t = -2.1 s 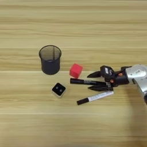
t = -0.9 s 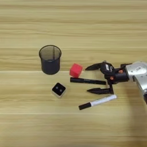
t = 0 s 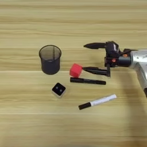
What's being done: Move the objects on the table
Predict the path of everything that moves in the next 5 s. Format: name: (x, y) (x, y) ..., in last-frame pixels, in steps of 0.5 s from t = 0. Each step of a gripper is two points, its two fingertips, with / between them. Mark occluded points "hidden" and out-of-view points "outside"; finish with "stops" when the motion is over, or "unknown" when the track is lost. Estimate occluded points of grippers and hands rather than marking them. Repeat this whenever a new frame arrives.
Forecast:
black robot gripper: (82, 68)/(83, 46) (78, 58)/(83, 37) (76, 54)/(83, 33) (76, 49)/(84, 30) (75, 48)/(83, 30) (74, 48)/(82, 30) (73, 46)/(82, 28) (69, 44)/(82, 30) (66, 49)/(81, 35) (70, 64)/(83, 51) (70, 71)/(83, 58)

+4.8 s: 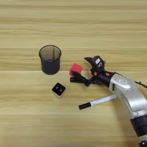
red cube: (76, 71) (76, 70) (76, 70) (76, 69) (76, 67) (75, 63) (73, 72) (76, 82) (79, 90) (80, 92) (80, 92)
black marker: (88, 81) (88, 81) (88, 81) (88, 81) (88, 82) (88, 83) (88, 84) stops
black robot gripper: (71, 71)/(84, 58) (68, 72)/(80, 59) (68, 73)/(78, 60) (69, 72)/(77, 62) (70, 68)/(76, 61) (68, 64)/(74, 56) (67, 75)/(72, 64) (70, 87)/(73, 75) (74, 95)/(75, 82) (74, 98)/(76, 83) (73, 98)/(75, 80)

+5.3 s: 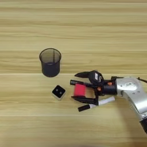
black marker: (88, 85) (88, 85) (88, 85) (88, 85) (88, 85) (88, 85) (88, 85) (88, 85) (86, 79) (82, 72) (79, 83)
black robot gripper: (71, 97)/(74, 76) (73, 86)/(76, 64) (84, 76)/(88, 55) (88, 85)/(93, 62) (93, 90)/(95, 69) (95, 93)/(95, 75) (95, 93)/(95, 79) (94, 91)/(94, 83) (92, 83)/(92, 78) (89, 77)/(89, 71) (87, 88)/(87, 81)

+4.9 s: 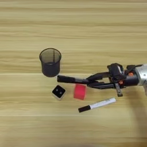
black marker: (78, 81) (81, 93) (83, 98) (85, 102) (85, 102) stops
white marker with black cap: (97, 105) (97, 105) (97, 105) (97, 105) (98, 107) (99, 109) (98, 108) (98, 108) (98, 106) (97, 105) (97, 105)
black robot gripper: (87, 85)/(86, 79) (91, 96)/(89, 90) (92, 101)/(91, 95) (94, 104)/(92, 98) (94, 104)/(92, 97) (94, 103)/(91, 94) (92, 98)/(90, 82) (91, 93)/(88, 71) (87, 86)/(85, 61) (82, 78)/(82, 52) (74, 64)/(80, 40)

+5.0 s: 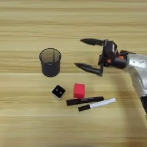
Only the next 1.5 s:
black robot gripper: (74, 64)/(80, 40) (89, 17)/(109, 7) (97, 18)/(119, 10) (105, 18)/(130, 13)

